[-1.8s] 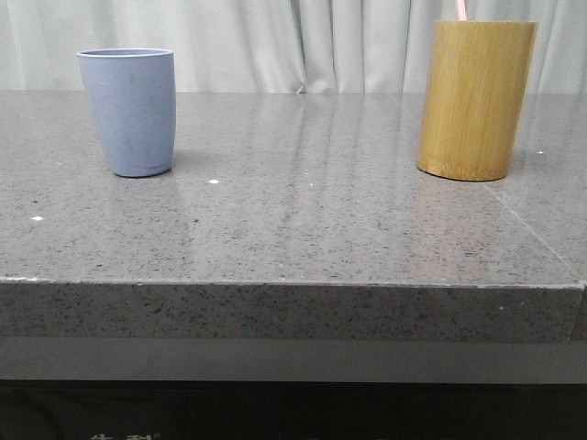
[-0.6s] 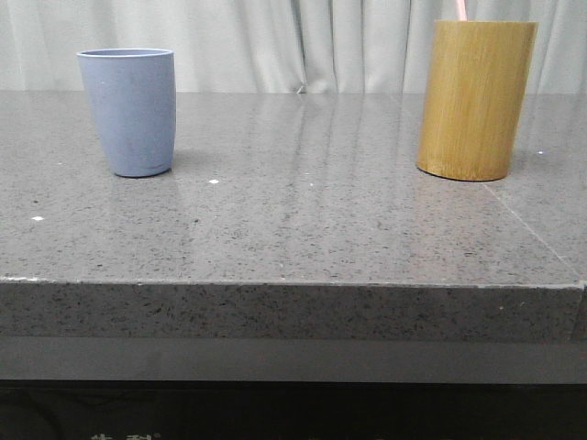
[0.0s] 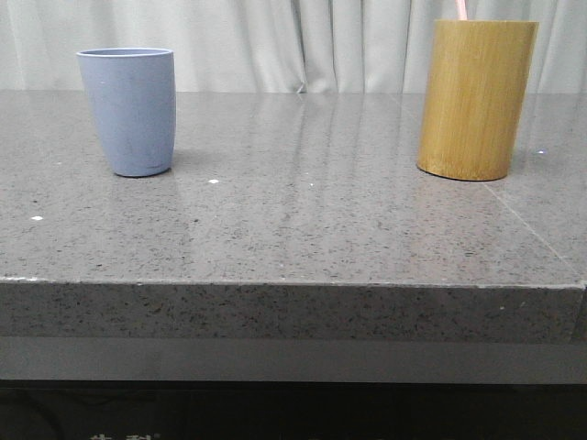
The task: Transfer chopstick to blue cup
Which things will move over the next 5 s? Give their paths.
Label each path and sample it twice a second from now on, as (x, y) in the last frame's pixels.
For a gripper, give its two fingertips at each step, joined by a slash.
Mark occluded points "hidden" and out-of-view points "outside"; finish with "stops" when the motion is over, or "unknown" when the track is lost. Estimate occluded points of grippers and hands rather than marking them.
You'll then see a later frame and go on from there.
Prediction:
blue cup: (130, 110) (130, 110) (130, 110) (130, 110) (130, 110) (130, 110) (130, 104) (258, 22) (342, 84) (343, 99) (338, 102)
left gripper: outside outside outside outside outside (63, 90)/(132, 87) (82, 90)/(98, 88) outside (299, 75)/(316, 72) (302, 82)/(322, 83) outside

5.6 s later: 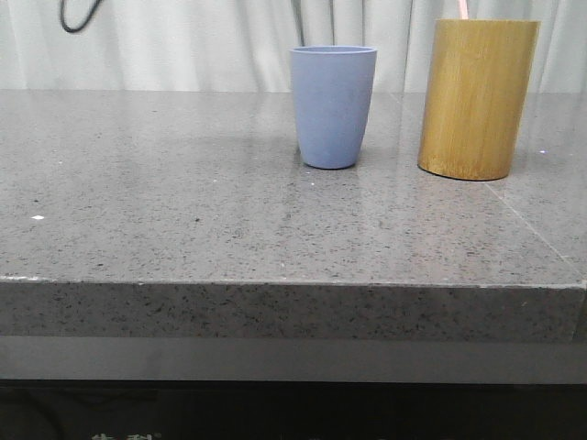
pink chopstick: (469, 62) (469, 62) (469, 62) (469, 62) (469, 62) (469, 62) (471, 57) hidden hidden hidden (323, 57)

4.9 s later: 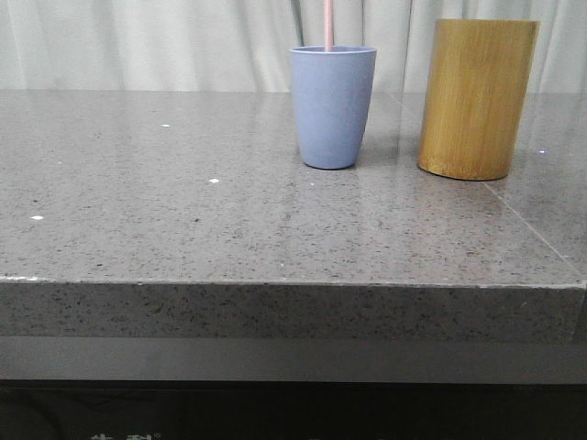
pink chopstick: (328, 33) (321, 60) stops

